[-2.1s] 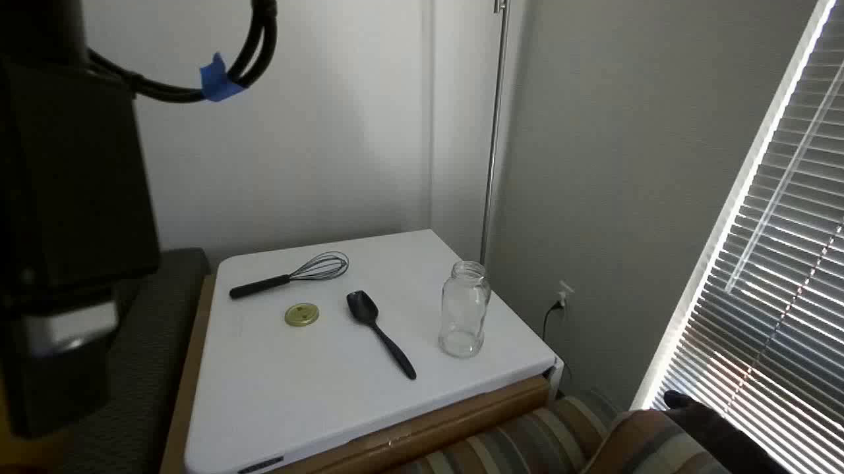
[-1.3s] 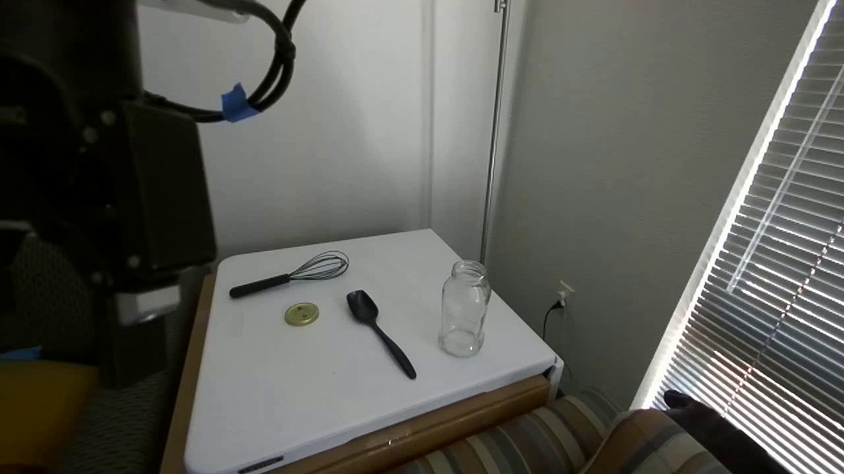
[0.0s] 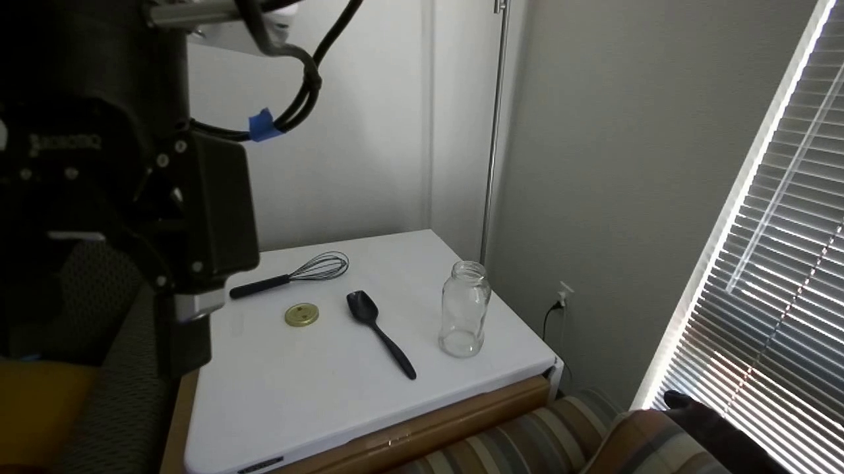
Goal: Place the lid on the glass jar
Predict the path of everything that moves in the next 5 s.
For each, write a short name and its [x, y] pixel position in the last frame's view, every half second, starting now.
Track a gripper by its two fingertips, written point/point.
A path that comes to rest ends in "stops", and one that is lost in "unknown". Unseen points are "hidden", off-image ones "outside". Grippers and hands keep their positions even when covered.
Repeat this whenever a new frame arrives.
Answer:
gripper: [192, 357]/[51, 346] [193, 360]/[52, 348] [225, 307]/[110, 297] [256, 287]/[163, 281] [267, 278]/[193, 270] [260, 288]/[209, 274] [261, 290]/[211, 276] [274, 287]/[225, 276] [275, 286]/[227, 274] [309, 292]/[266, 281] [315, 296]/[275, 286]

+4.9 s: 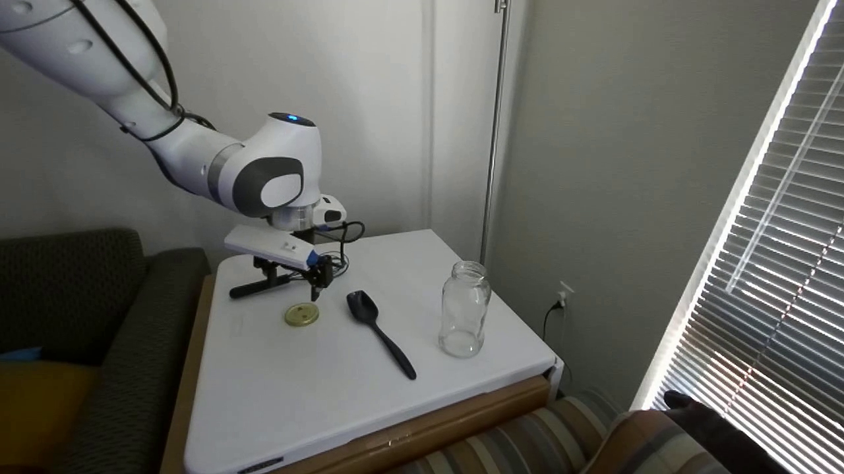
gold metal lid: [302, 315] [302, 315] [302, 315] [302, 315] [303, 312] [306, 300] [309, 289] [317, 260] [349, 233] [373, 226] [382, 228]
gripper: [314, 296]/[275, 285] [321, 304]/[283, 296] [318, 319]/[280, 311] [325, 316]/[288, 308] [325, 317]/[292, 309] [324, 315]/[297, 308] [326, 299]/[299, 293] [333, 260]/[304, 256] [368, 229]/[338, 226] [397, 219]/[366, 215] [395, 223]/[363, 219]

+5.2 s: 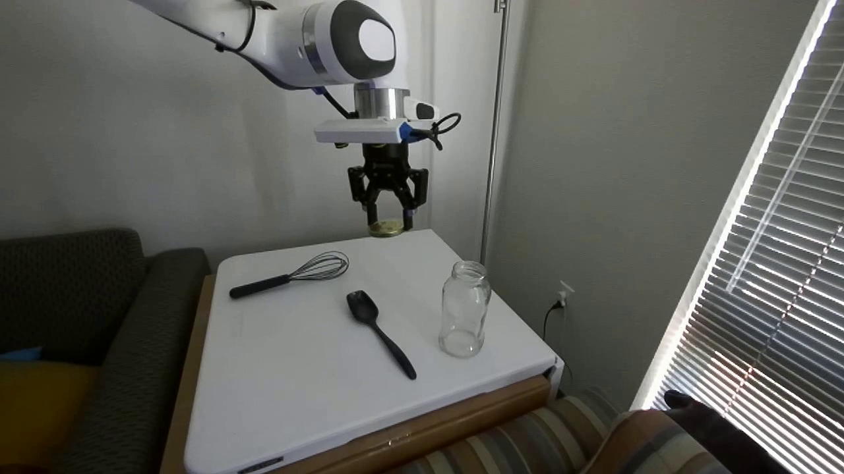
gold metal lid: [386, 229] [432, 241] [454, 257] [461, 263] [465, 263] [467, 266] [468, 267] [469, 263] stops
gripper: [406, 228]/[374, 225] [457, 236]/[423, 232] [479, 268]/[448, 256] [479, 268]/[452, 254] [482, 269]/[458, 255] [487, 271]/[463, 256] [486, 275]/[464, 259] [485, 269]/[465, 252] [488, 268]/[469, 250] stops

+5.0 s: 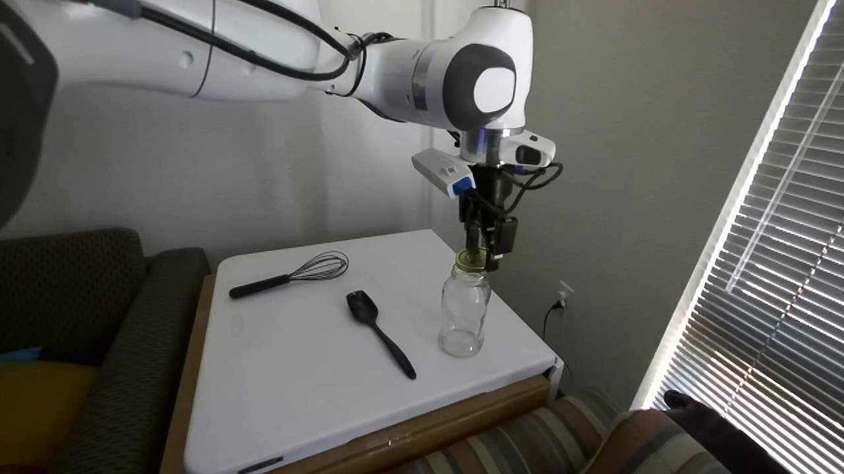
gold metal lid: [473, 261] [465, 252] [460, 252] [466, 254] [468, 264] [471, 266] [473, 266] [471, 270] [466, 268] [460, 270] [454, 276]
gripper: [491, 269]/[473, 250] [482, 261]/[466, 239] [476, 264]/[460, 243] [482, 265]/[467, 244] [483, 276]/[468, 254] [488, 275]/[473, 253] [489, 279]/[474, 257] [488, 283]/[473, 260] [483, 280]/[468, 258] [477, 280]/[460, 259] [467, 292]/[449, 273]

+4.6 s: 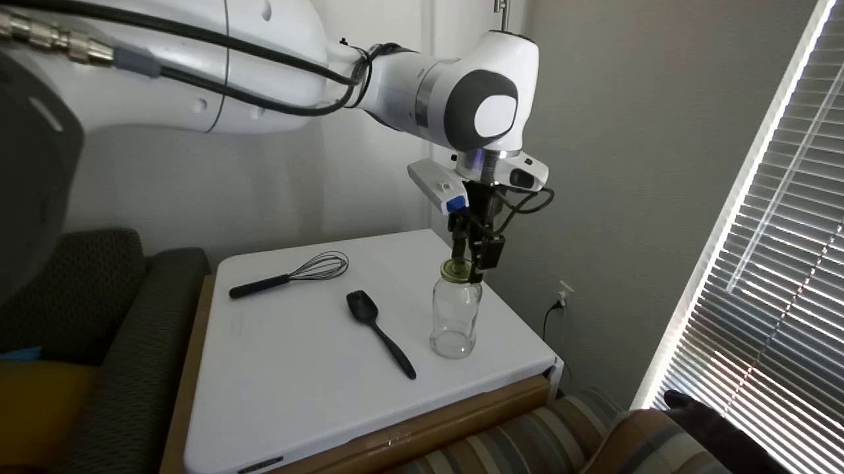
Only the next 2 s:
gold metal lid: [459, 271] [453, 277] [448, 284] stops
clear glass jar: [455, 312] [449, 319] [444, 327] stops
gripper: [475, 282]/[458, 261] [466, 293]/[447, 274] [466, 297]/[441, 274] [478, 283]/[451, 258] [486, 228]/[457, 207]

